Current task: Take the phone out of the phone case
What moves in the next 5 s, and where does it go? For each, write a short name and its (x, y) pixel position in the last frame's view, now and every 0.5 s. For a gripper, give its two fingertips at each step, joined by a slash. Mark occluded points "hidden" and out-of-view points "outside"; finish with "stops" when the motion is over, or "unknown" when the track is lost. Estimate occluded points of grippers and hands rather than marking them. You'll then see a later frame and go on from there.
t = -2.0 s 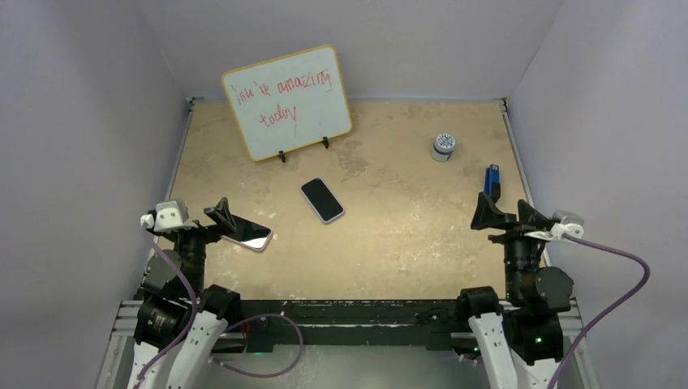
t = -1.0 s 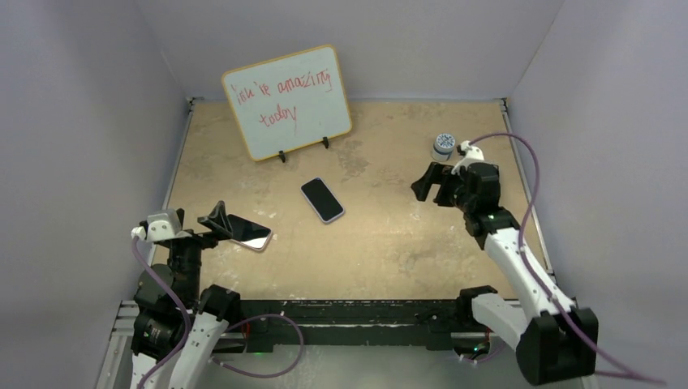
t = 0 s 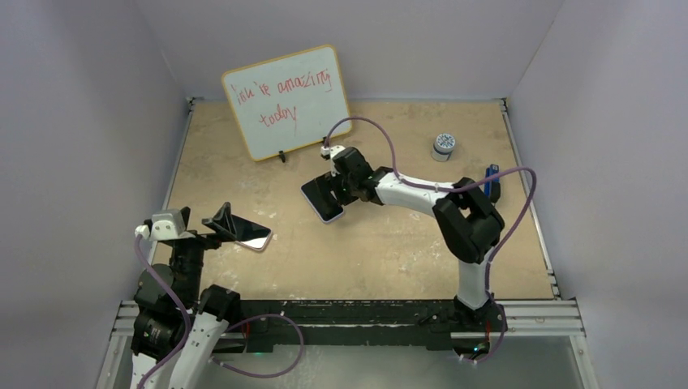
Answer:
black smartphone: (323, 200) (323, 200) (323, 200) (326, 207) (329, 214) (331, 220) (328, 225) (326, 222) (322, 202) (317, 201) (330, 198)
lavender phone case: (323, 200) (323, 200) (323, 200) (326, 207) (329, 214) (331, 220) (328, 225) (326, 222) (322, 202) (317, 201) (330, 198)
robot's left gripper: (189, 205)/(227, 202) (191, 205)/(229, 202) (200, 203)/(237, 203) (240, 201)/(270, 200) (279, 225)/(302, 217) (297, 226)/(314, 216) (314, 222)/(324, 215) (322, 217)/(323, 215) (318, 186)/(319, 186) (308, 193)/(309, 192) (326, 190)/(326, 189)
robot's right gripper: (324, 206)/(348, 193) (317, 212)/(340, 197) (316, 213)/(337, 198) (326, 222)/(344, 208) (327, 233)/(345, 221) (326, 233)/(344, 222) (322, 238)/(338, 228) (322, 238)/(338, 229) (327, 225)/(346, 210) (343, 223)/(360, 213) (343, 223)/(356, 211)

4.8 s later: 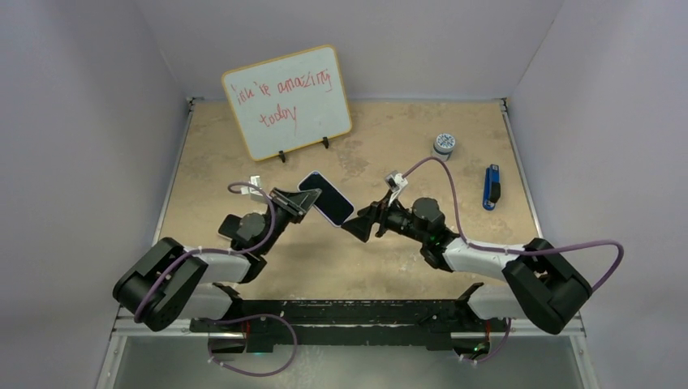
black smartphone: (326, 199) (339, 198) (337, 195) (336, 195) (332, 195) (329, 192) (327, 188) (322, 178) (331, 186) (330, 191) (327, 195)
lavender phone case: (326, 199) (339, 198) (337, 195) (336, 195) (332, 195) (329, 192) (327, 188) (322, 178) (331, 186) (330, 191) (327, 195)
robot's left gripper: (319, 190)/(319, 189) (330, 189)/(331, 188) (329, 185)/(329, 185) (326, 187)/(327, 186) (324, 189)/(325, 188) (320, 183)/(320, 183) (319, 181)/(319, 180) (311, 171)/(311, 170) (323, 176)/(323, 176) (324, 182)/(324, 182) (325, 179)/(326, 181)
robot's right gripper: (342, 223)/(357, 212) (345, 223)/(353, 214) (346, 220)/(350, 213) (346, 221)/(351, 213) (342, 228)/(348, 214) (343, 224)/(348, 213) (336, 218)/(338, 211) (330, 208)/(331, 205) (338, 221)/(339, 217) (343, 223)/(343, 223) (345, 236)/(348, 221)

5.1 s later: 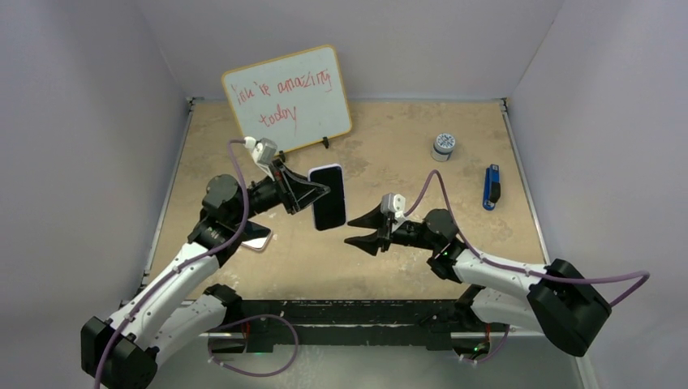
black smartphone: (328, 197) (333, 210) (334, 215) (338, 212) (339, 213) (338, 215) stops
lavender phone case: (328, 197) (333, 210) (334, 215) (338, 212) (339, 213) (338, 215) stops
robot's left gripper: (327, 184)/(328, 186) (335, 199)/(336, 202) (337, 203)/(337, 205) (341, 200)/(342, 202) (341, 201)/(342, 204) (341, 204)/(341, 207) (341, 209)/(340, 211) stops
robot's right gripper: (344, 238)/(347, 223) (343, 242)/(345, 224) (341, 243)/(342, 226) (340, 244)/(340, 232) (339, 244)/(338, 233) (338, 242)/(338, 240) (338, 244)/(338, 242) (337, 239)/(336, 237) (336, 236)/(335, 234) (337, 238)/(337, 236) (344, 241)/(344, 237)

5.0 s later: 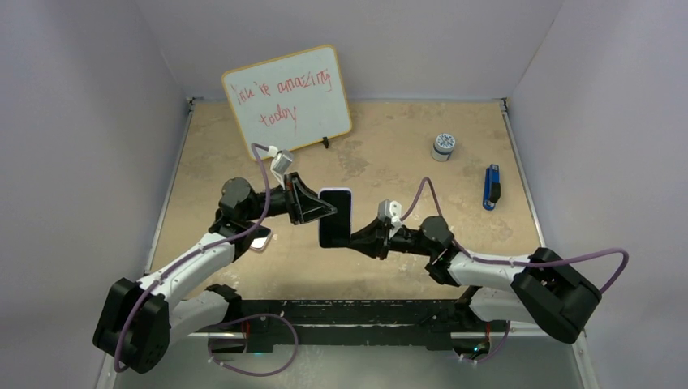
robot's left gripper: (336, 208)/(337, 210) (344, 211)/(344, 212) (345, 202)/(347, 202) (330, 198)/(343, 200) (311, 186)/(330, 190) (293, 184)/(315, 188) (300, 189)/(322, 197) (319, 207)/(335, 219) (327, 217)/(340, 229) (329, 215)/(340, 226) (324, 210)/(335, 220)
robot's right gripper: (344, 241)/(345, 237) (346, 239)/(348, 231) (349, 231)/(349, 231) (351, 231)/(351, 230) (347, 216)/(347, 216) (346, 216)/(346, 216) (345, 217)/(345, 217) (345, 220)/(345, 220) (344, 220)/(344, 220) (343, 220)/(343, 220) (341, 216)/(341, 216)

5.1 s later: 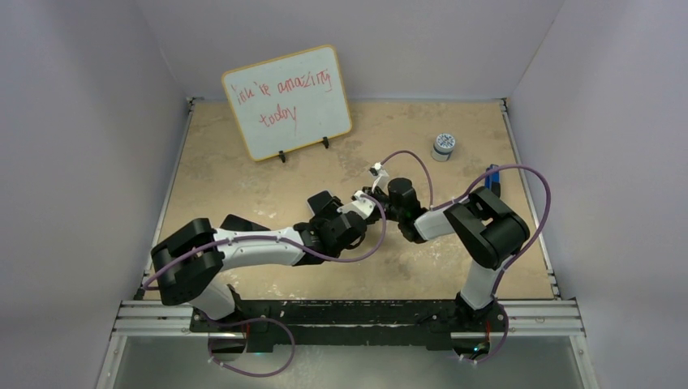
black smartphone: (329, 214) (329, 212) (328, 211) (323, 213) (319, 212) (322, 206) (327, 211) (333, 214) (338, 207) (344, 202) (348, 200)
lavender phone case: (329, 214) (329, 212) (328, 212) (329, 210) (352, 196) (386, 185) stops
robot's left gripper: (323, 210)/(334, 219) (328, 211)/(335, 218) (328, 211)/(329, 212) (325, 208)/(326, 209) (313, 208)/(315, 209) (316, 211)/(318, 212) (324, 215)/(326, 216) (330, 221)/(331, 223) (339, 214)/(339, 215) (344, 208)/(344, 209) (353, 216)/(353, 217)
robot's right gripper: (341, 215)/(341, 215) (341, 216)/(341, 216) (339, 212)/(340, 212) (342, 217)/(342, 217) (364, 203)/(364, 203) (397, 195)/(397, 195) (395, 196)/(404, 199) (384, 186)/(395, 190) (359, 196)/(370, 199) (353, 198)/(362, 201) (352, 200)/(357, 203)

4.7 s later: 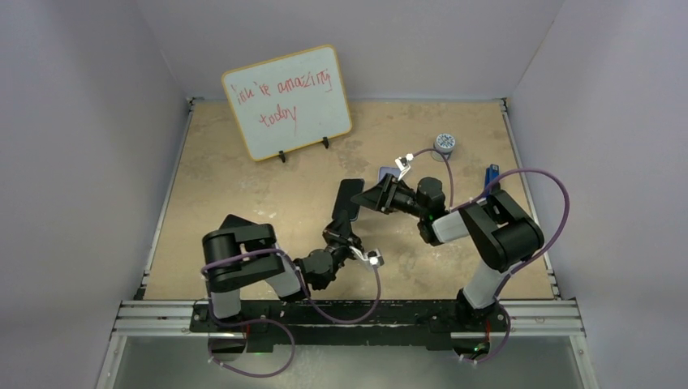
black smartphone: (347, 200) (348, 201) (347, 202) (358, 197) (364, 191) (345, 192) (335, 193) stops
robot's left gripper: (349, 212)/(349, 213) (353, 215)/(354, 216) (352, 218)/(353, 220) (346, 208)/(356, 222) (296, 185)/(323, 198) (259, 194)/(292, 194) (255, 199)/(287, 197) (255, 199)/(286, 194) (247, 211)/(275, 197) (236, 233)/(263, 214) (234, 242)/(258, 220)
robot's right gripper: (352, 197)/(358, 199) (353, 201)/(355, 203) (352, 204)/(352, 204) (363, 199)/(363, 199) (367, 193)/(368, 193) (341, 194)/(341, 194) (338, 193)/(347, 197) (344, 193)/(365, 194) (374, 195)/(398, 191) (386, 188)/(410, 186) (385, 189)/(410, 187)

